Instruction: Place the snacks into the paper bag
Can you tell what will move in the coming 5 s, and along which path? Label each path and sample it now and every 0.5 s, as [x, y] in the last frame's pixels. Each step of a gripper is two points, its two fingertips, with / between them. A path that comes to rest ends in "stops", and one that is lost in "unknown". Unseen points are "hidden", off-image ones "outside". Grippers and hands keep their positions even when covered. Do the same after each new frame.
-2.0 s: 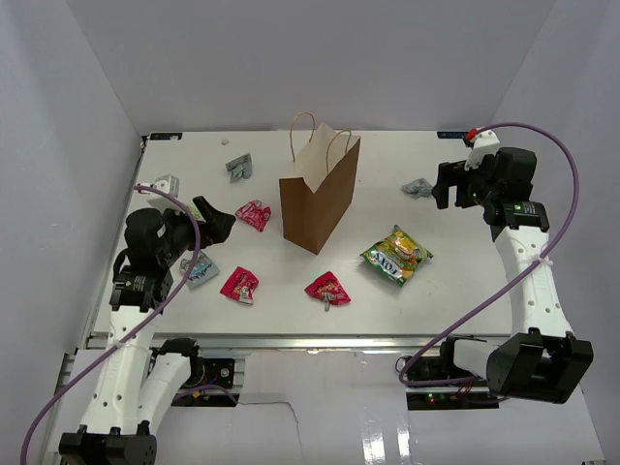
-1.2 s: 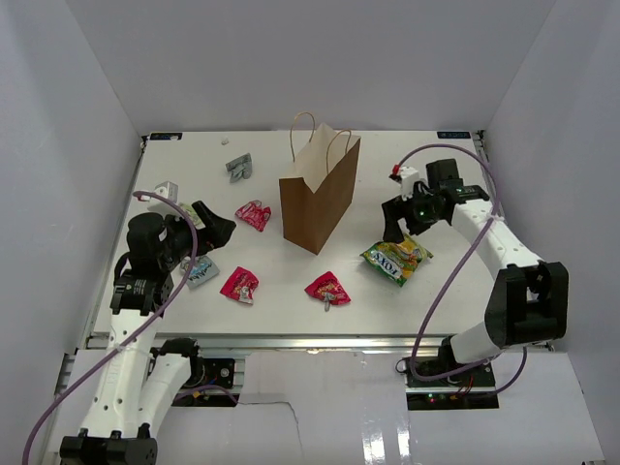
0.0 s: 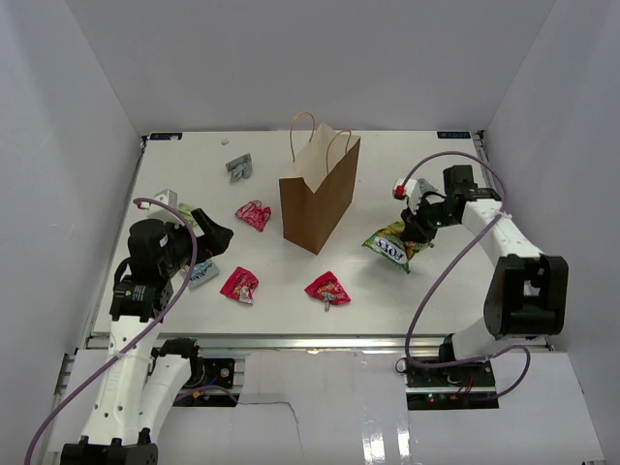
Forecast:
green and yellow candy bag: [397, 244] [372, 135] [308, 83] [313, 113] [320, 114] [322, 118] [324, 127] [326, 138] hidden hidden hidden
brown paper bag: [319, 190] [319, 190] [319, 190] [319, 190] [319, 190] [319, 190] [320, 191] [330, 196] stops
robot's left gripper: [204, 240]/[231, 231] [204, 239]/[231, 230] [202, 238]/[229, 230] [203, 238]/[230, 230] [202, 237]/[229, 229] [202, 237]/[229, 229] [202, 237]/[229, 229] [202, 237]/[229, 229] [201, 237]/[229, 229] [216, 245]/[238, 227] [240, 234]/[251, 212]
robot's right gripper: [401, 238]/[403, 233] [385, 127]/[388, 120] [323, 75]/[328, 68] [331, 99]/[334, 92] [329, 108]/[331, 102] [330, 111]/[332, 105] [331, 120]/[332, 114] [334, 129]/[336, 111] [336, 130]/[340, 111] [344, 145]/[363, 105] [401, 197]/[422, 175]

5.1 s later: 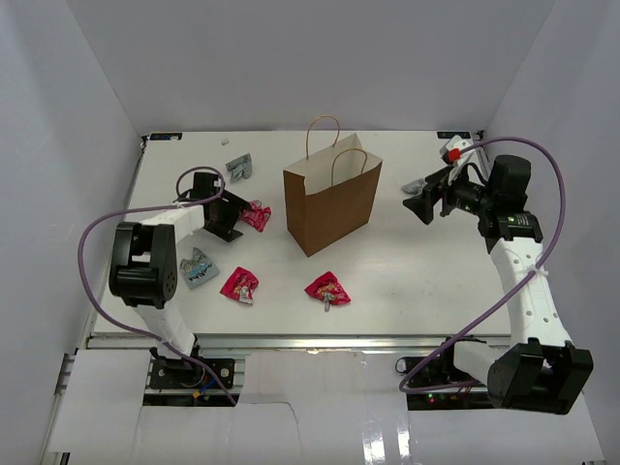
red snack packet: [254, 215] [261, 211] [265, 215] [265, 215] [265, 215] [265, 215] [265, 215] [265, 215] [262, 217] [258, 214] [270, 158]
robot's left gripper: [241, 232]/[252, 211] [251, 212]/[251, 211] [254, 212]/[254, 212] [255, 204]/[255, 204] [253, 176]/[253, 176] [251, 158]/[258, 154] [245, 205]/[268, 193] [250, 214]/[275, 204] [257, 215]/[267, 212] [259, 214]/[259, 214] [271, 131]/[272, 131]
robot's right gripper: [402, 200]/[424, 178] [394, 244]/[406, 216] [392, 271]/[397, 239] [384, 278]/[386, 247] [382, 282]/[384, 250] [381, 284]/[384, 253] [382, 288]/[385, 257] stops

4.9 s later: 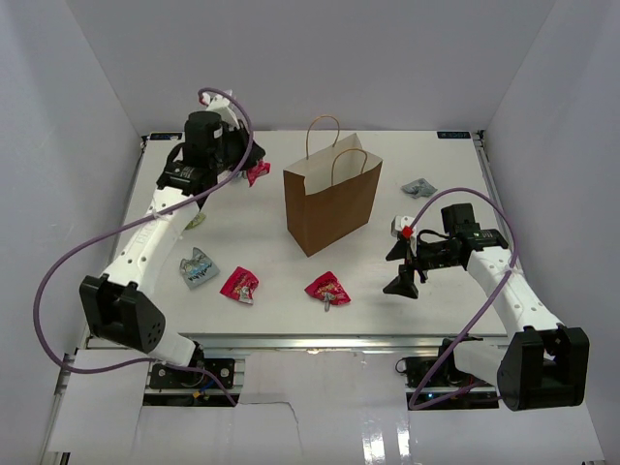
red snack packet: [256, 167] [305, 138] [323, 148] hidden hidden hidden hidden hidden hidden hidden hidden
red snack packet: [327, 290] [327, 290] [327, 290] [327, 290] [327, 290] [325, 292] [320, 295] [315, 216] [312, 114] [329, 138] [332, 138]
robot's left gripper: [263, 151]/[263, 151] [317, 126]/[317, 127] [332, 139]/[336, 141] [321, 131]/[344, 141] [219, 177]/[255, 180] [207, 240]/[238, 232] [218, 255]/[247, 246] [226, 271]/[254, 262] stops
robot's right gripper: [383, 289]/[385, 259] [382, 290]/[384, 259] [377, 297]/[375, 264] [348, 308]/[330, 277] [324, 301]/[315, 275] [328, 304]/[329, 287] [326, 300]/[325, 295] [294, 203]/[293, 196] [323, 123]/[325, 116] [337, 147]/[339, 141] [340, 149]/[343, 140]

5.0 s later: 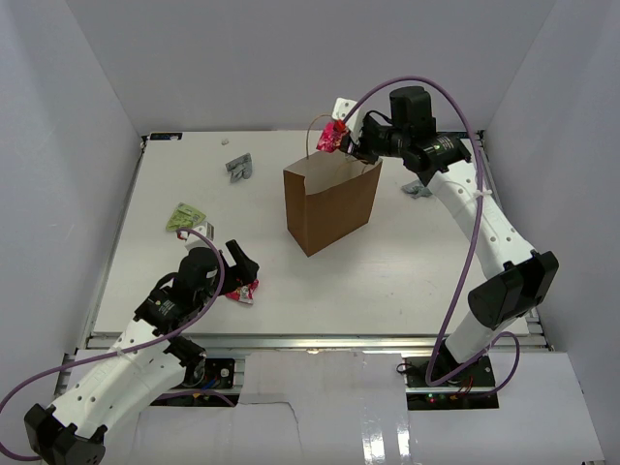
red snack packet: [240, 286] [240, 286] [240, 286] [240, 286] [244, 284] [247, 281] [251, 278] [267, 242] [307, 133] [322, 164] hidden
robot's left gripper: [229, 274]/[257, 265] [229, 274]/[257, 265] [227, 289]/[253, 273] [226, 304]/[255, 293] [234, 289]/[260, 284] [235, 280]/[262, 280] [251, 279]/[261, 279] [265, 250]/[271, 250] [306, 126]/[312, 127] [322, 151]/[335, 154] [311, 148]/[335, 153]
robot's right gripper: [340, 148]/[343, 140] [339, 154]/[343, 142] [344, 128]/[356, 107] [394, 147]/[406, 130] [390, 212]/[400, 195] [393, 212]/[404, 195] [395, 214]/[405, 198] [395, 214]/[406, 197] [396, 213]/[408, 196] [399, 212]/[411, 195] [407, 195]/[427, 190]

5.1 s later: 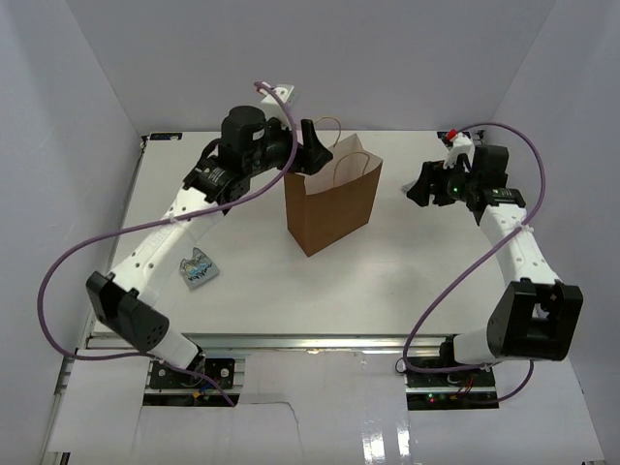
grey snack packet: [418, 189] [418, 189] [418, 189] [418, 189] [413, 196] [410, 139] [365, 133] [355, 144] hidden hidden hidden
robot's left gripper: [307, 148]/[332, 154] [235, 209]/[265, 208] [237, 248]/[266, 240] [243, 253]/[270, 244] [244, 250]/[270, 241] [243, 240]/[268, 230] [242, 241]/[266, 230] [243, 243]/[267, 231] [244, 244]/[268, 231] [207, 256]/[228, 233] [192, 273]/[214, 254]
robot's right gripper: [408, 193]/[429, 190] [409, 174]/[422, 156] [422, 198]/[421, 176] [421, 198]/[420, 184] [416, 203]/[416, 201] [408, 145]/[409, 142] [356, 131]/[357, 128] [351, 145]/[352, 140] [352, 150]/[355, 136] [422, 163]/[433, 153] [417, 203]/[428, 194]

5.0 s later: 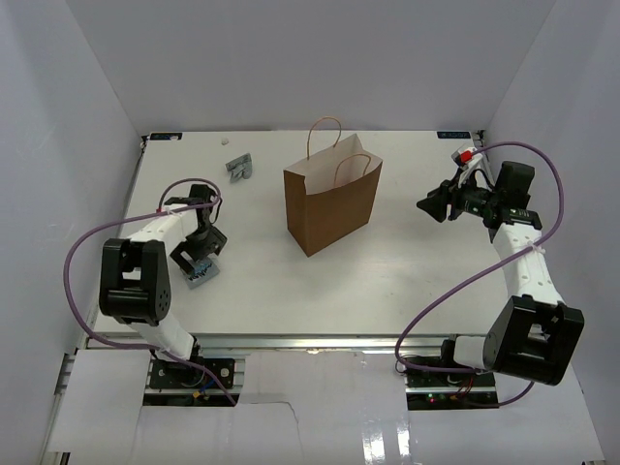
grey and blue snack packet: [199, 268] [199, 266] [204, 252] [271, 162] [302, 154] [324, 158] [343, 184] hidden hidden hidden hidden
robot's left gripper: [192, 273]/[214, 254] [197, 263]/[205, 257] [208, 245]/[212, 242] [277, 155]/[281, 155] [312, 153]/[316, 153] [325, 149]/[329, 149] [323, 152]/[337, 152] [279, 139]/[301, 147] [219, 178]/[241, 173] [219, 164]/[240, 161] [236, 167]/[242, 166]

